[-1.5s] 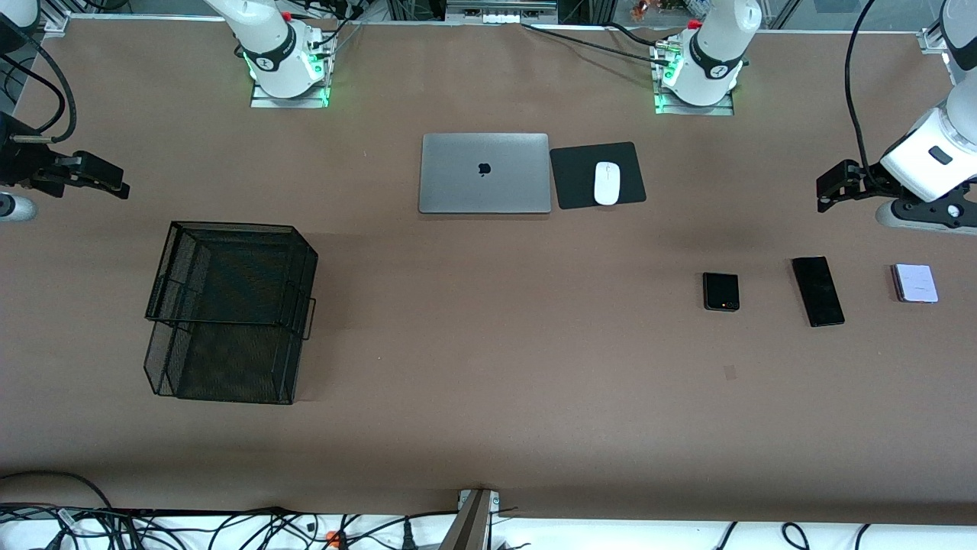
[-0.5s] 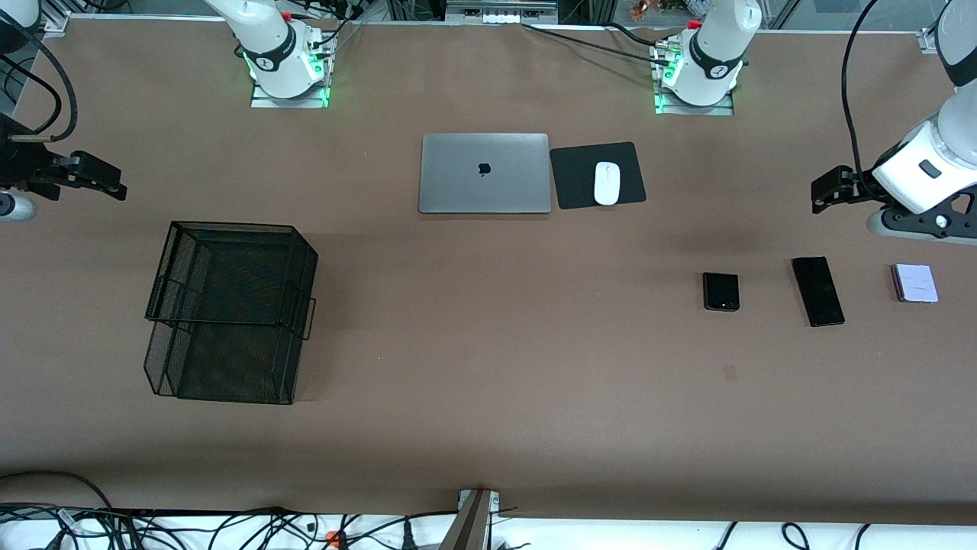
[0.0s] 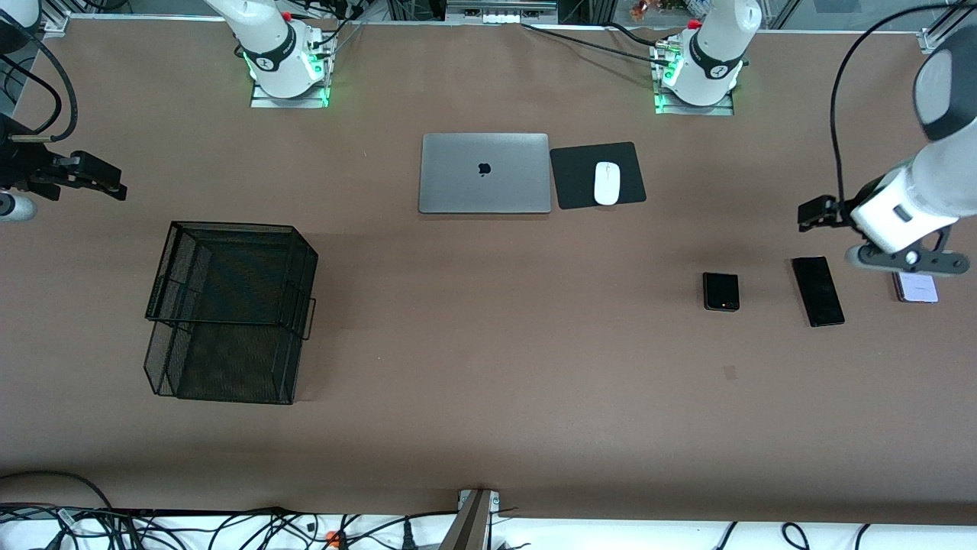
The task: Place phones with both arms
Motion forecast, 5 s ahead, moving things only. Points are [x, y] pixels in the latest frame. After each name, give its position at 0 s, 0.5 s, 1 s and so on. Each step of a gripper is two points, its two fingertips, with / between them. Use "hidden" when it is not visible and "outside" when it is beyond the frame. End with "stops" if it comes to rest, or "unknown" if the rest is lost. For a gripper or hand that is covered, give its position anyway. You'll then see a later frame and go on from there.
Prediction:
small square black folded phone: [721, 292] [721, 292] [721, 292] [721, 292] [721, 292] [701, 295] [610, 291] [510, 286] [479, 284] stops
robot's left gripper: [802, 227]/[859, 233] [756, 280]/[804, 287] [718, 282]/[760, 287] [702, 284]/[741, 288] [702, 288]/[733, 291] [687, 289]/[720, 294] [570, 273]/[605, 279] [462, 278]/[496, 278] [497, 284]/[538, 279] [652, 287]/[700, 280] [750, 280]/[800, 276]
robot's right gripper: [60, 195]/[122, 196] [61, 195]/[122, 196] [61, 195]/[122, 196] [61, 195]/[122, 196] [62, 196]/[123, 196] [62, 196]/[123, 196] [59, 200]/[121, 200] [62, 203]/[123, 203] [63, 207]/[124, 207] [207, 210]/[265, 215] [410, 204]/[460, 215]

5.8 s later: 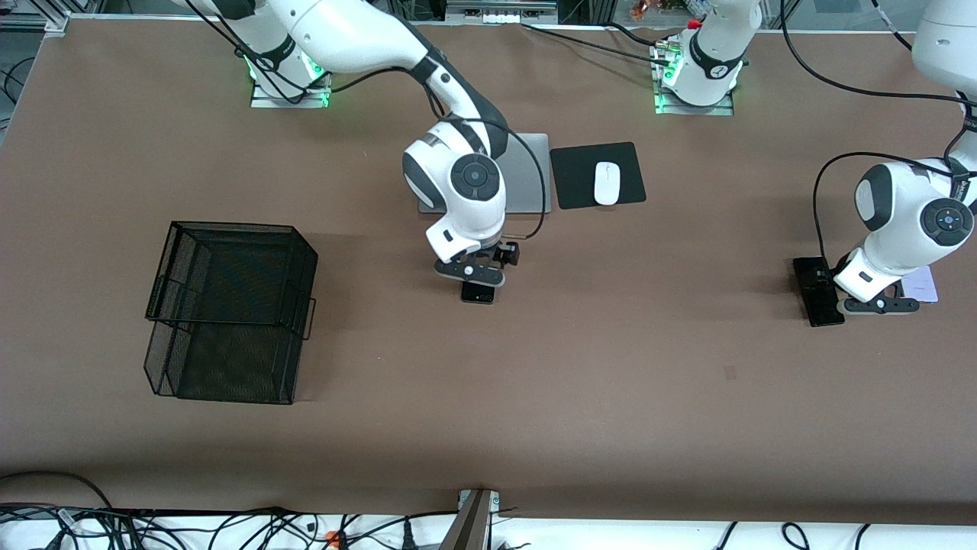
small square black folded phone: [479, 284] [479, 284] [479, 284] [464, 281] [361, 270] [227, 262] [182, 264] [190, 269] [198, 274] stops
long black smartphone: [818, 290] [818, 290] [814, 292] [798, 285] [714, 269] [578, 265] [510, 269] [491, 271] [473, 273] [464, 273] [464, 273]
robot's left gripper: [806, 289]/[848, 289] [796, 291]/[836, 291] [797, 293]/[829, 293] [788, 288]/[823, 292] [706, 272]/[742, 281] [558, 253]/[591, 264] [456, 262]/[486, 267] [460, 287]/[497, 289] [568, 274]/[612, 268] [735, 299]/[782, 297] [860, 286]/[909, 287]
robot's right gripper: [459, 257]/[500, 266] [459, 269]/[497, 277] [461, 280]/[495, 286] [452, 280]/[486, 285] [343, 252]/[386, 258] [188, 253]/[232, 252] [170, 261]/[209, 258] [175, 274]/[217, 273] [152, 269]/[202, 269] [290, 249]/[340, 252] [421, 247]/[464, 251]

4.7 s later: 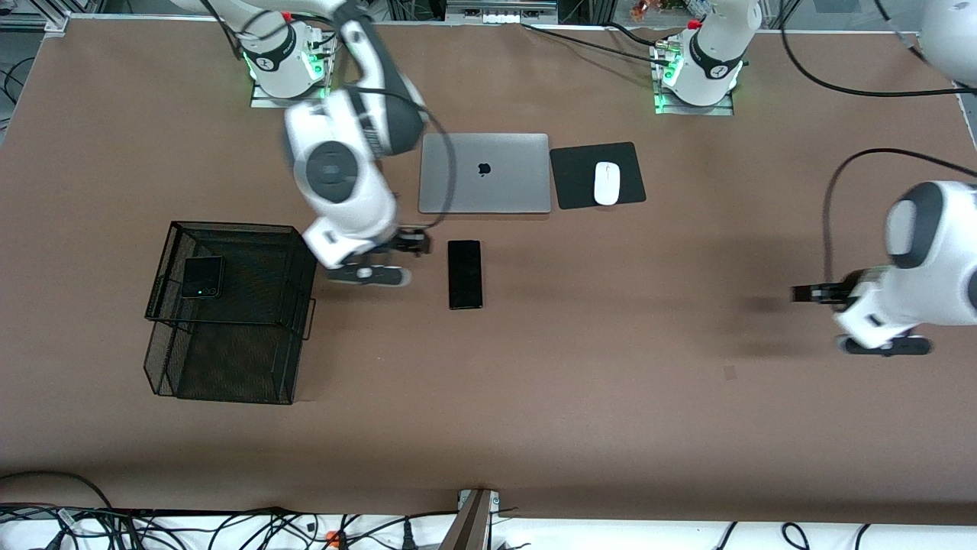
long black smartphone: [464, 273] [464, 273] [464, 273] [463, 273] [448, 268] [313, 255] [229, 257] [250, 265] [256, 272] stops
lavender folded phone: hidden hidden hidden [914, 283] [914, 283] [911, 293] [867, 313] [710, 302] [548, 280] [521, 288] [493, 297]
robot's left gripper: [796, 294]/[845, 294] [893, 286]/[940, 289] [908, 283]/[951, 287] [896, 283]/[936, 286] [896, 280]/[932, 282] [892, 287]/[925, 291] [850, 306]/[886, 311] [685, 290]/[722, 297] [512, 273]/[547, 280] [455, 283]/[487, 286] [494, 284]/[536, 283]
robot's right gripper: [367, 249]/[414, 254] [441, 253]/[481, 256] [443, 272]/[482, 273] [450, 275]/[482, 275] [432, 260]/[469, 261] [284, 253]/[327, 254] [209, 256]/[249, 255] [236, 264]/[272, 265] [217, 278]/[263, 279] [191, 268]/[241, 269] [193, 267]/[244, 269]

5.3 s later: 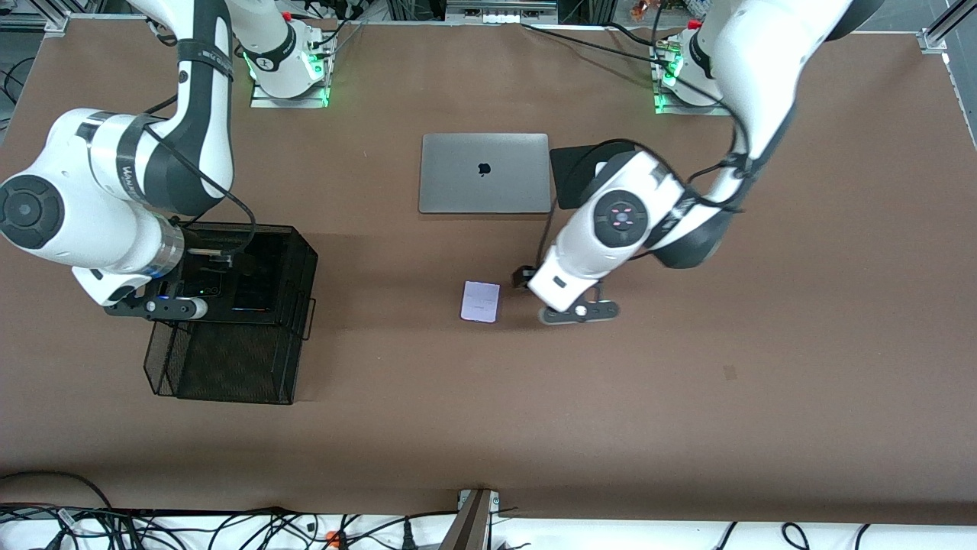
lavender folded phone: [479, 301] [479, 301] [479, 301] [479, 301] [479, 301] [479, 301] [386, 299] [238, 323] [181, 351] [198, 359] [216, 366]
robot's left gripper: [528, 285]/[572, 282] [667, 274]/[720, 275] [769, 241]/[832, 244] [813, 200]/[875, 204] [804, 200]/[867, 205] [802, 199]/[864, 205] [800, 203]/[862, 209] [801, 196]/[864, 202] [803, 190]/[867, 196] stops
robot's right gripper: [198, 266]/[248, 270] [338, 271]/[381, 285] [442, 273]/[481, 293] [461, 291]/[498, 307] [459, 301]/[497, 311] [462, 300]/[495, 309] [382, 280]/[424, 287] [201, 333]/[248, 329] [160, 374]/[202, 362] [195, 376]/[232, 365] [194, 378]/[236, 367]

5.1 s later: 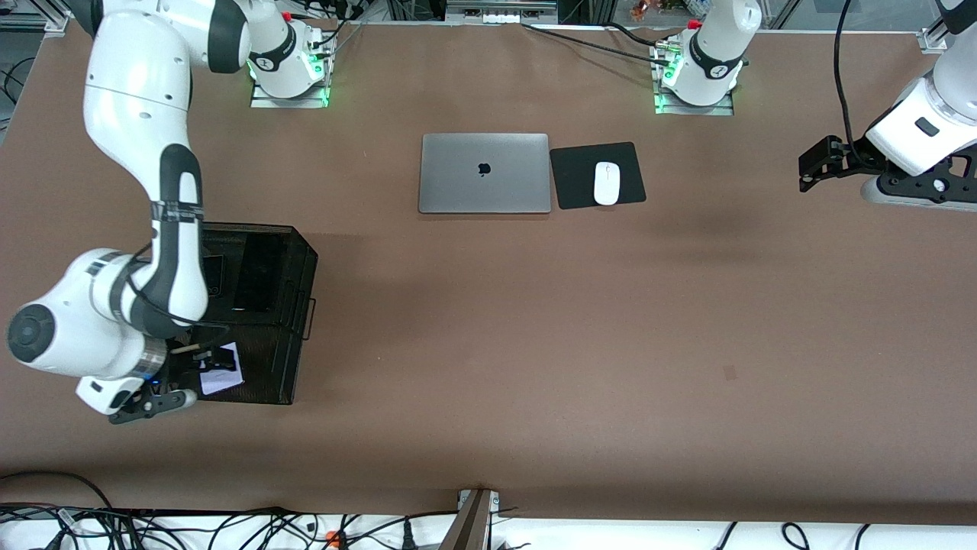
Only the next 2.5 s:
robot's right gripper: [186, 378]/[229, 366] [134, 338]/[184, 325] [108, 284]/[166, 278] [79, 238]/[139, 236] [60, 200]/[119, 201] unknown

